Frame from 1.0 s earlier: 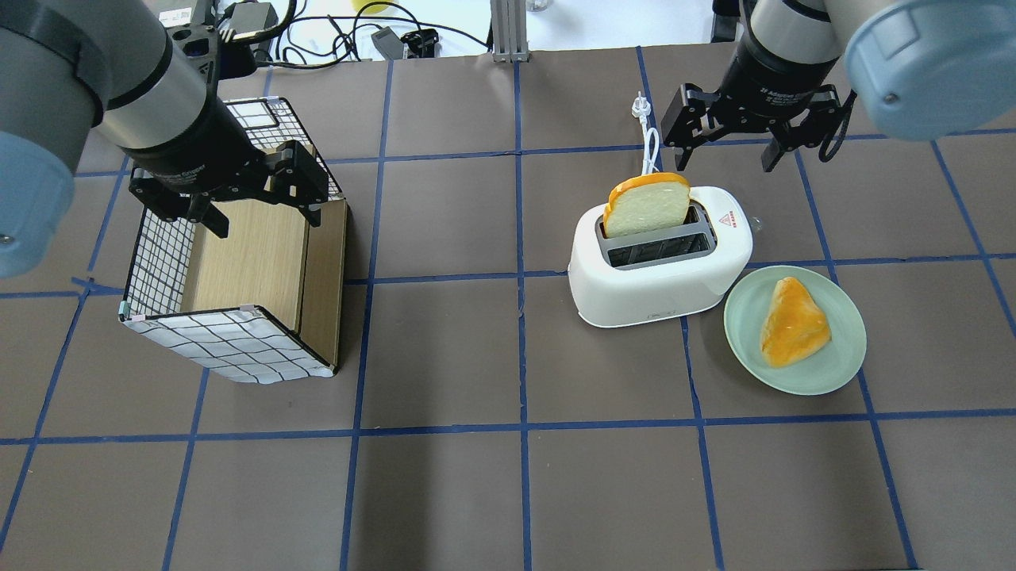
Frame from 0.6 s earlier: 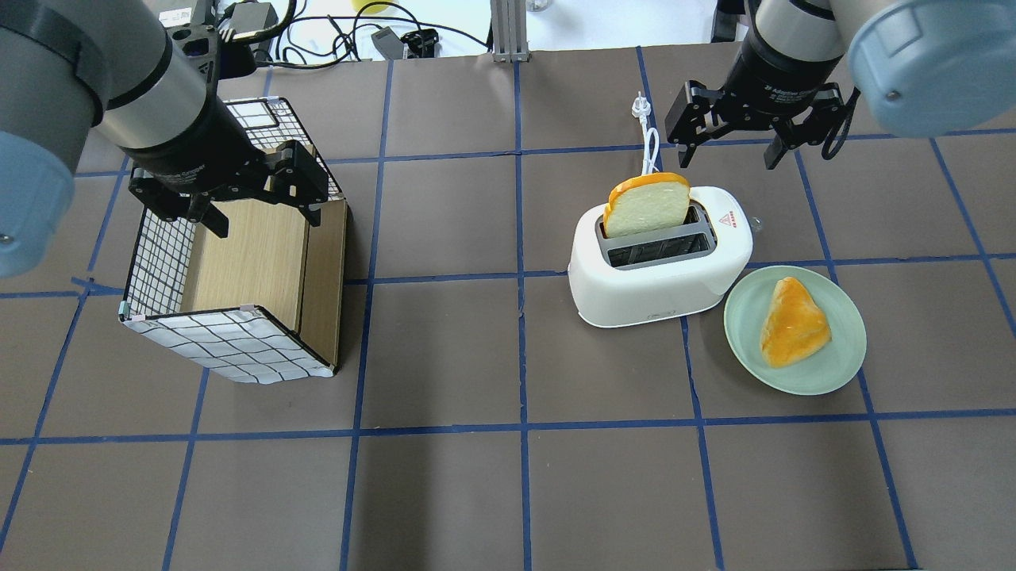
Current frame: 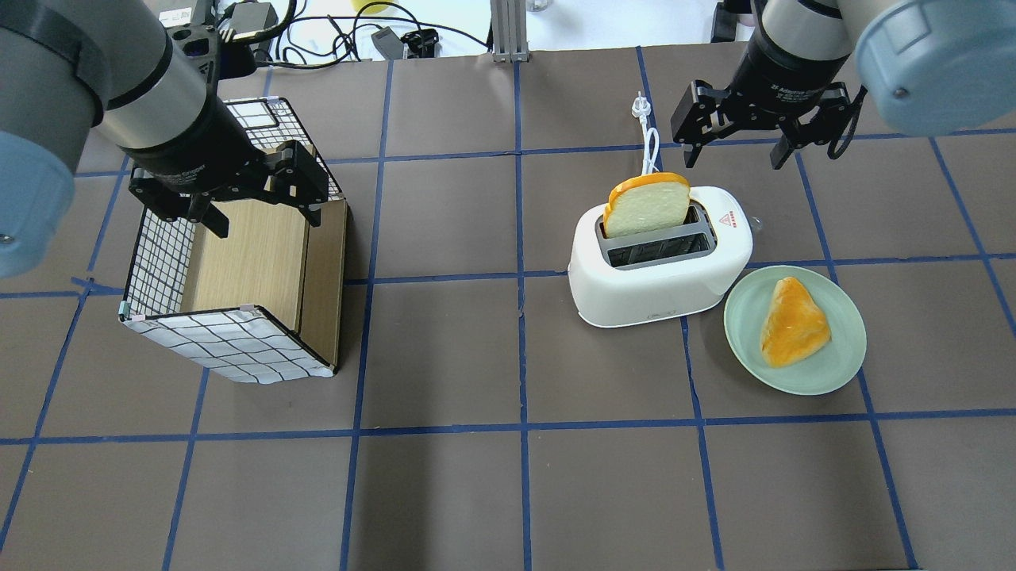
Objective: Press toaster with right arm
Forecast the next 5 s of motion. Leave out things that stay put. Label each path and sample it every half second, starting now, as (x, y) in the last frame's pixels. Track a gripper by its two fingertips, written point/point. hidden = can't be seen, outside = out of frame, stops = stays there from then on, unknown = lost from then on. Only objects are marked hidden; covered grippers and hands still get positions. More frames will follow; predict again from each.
robot's right gripper: (692, 161)/(772, 163) (707, 163)/(789, 163) (706, 163)/(788, 163) (708, 170)/(790, 170) (708, 169)/(790, 169) (746, 149)/(814, 149) (803, 169)/(803, 170) (787, 203)/(787, 203) (772, 220)/(772, 220) (761, 226)/(761, 226) (753, 230)/(753, 230)

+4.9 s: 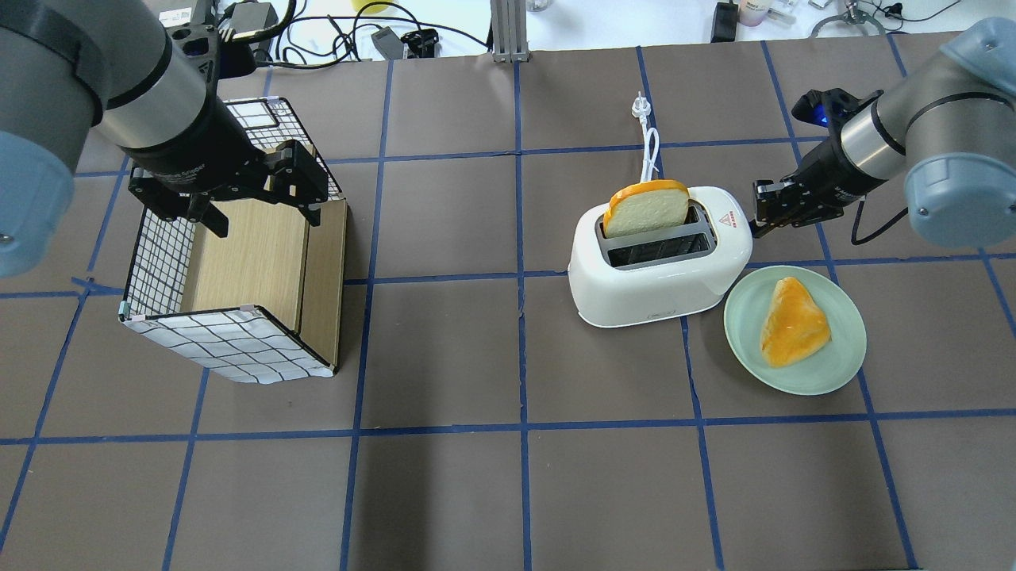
robot's right gripper: (753, 229)/(754, 230) (752, 229)/(752, 229) (750, 231)/(750, 231) (750, 231)/(750, 231) (749, 232)/(749, 232) (748, 234)/(749, 234) (755, 220)/(769, 222) (780, 187)/(841, 194) (804, 149)/(880, 157) (732, 155)/(811, 161) (690, 168)/(770, 173)

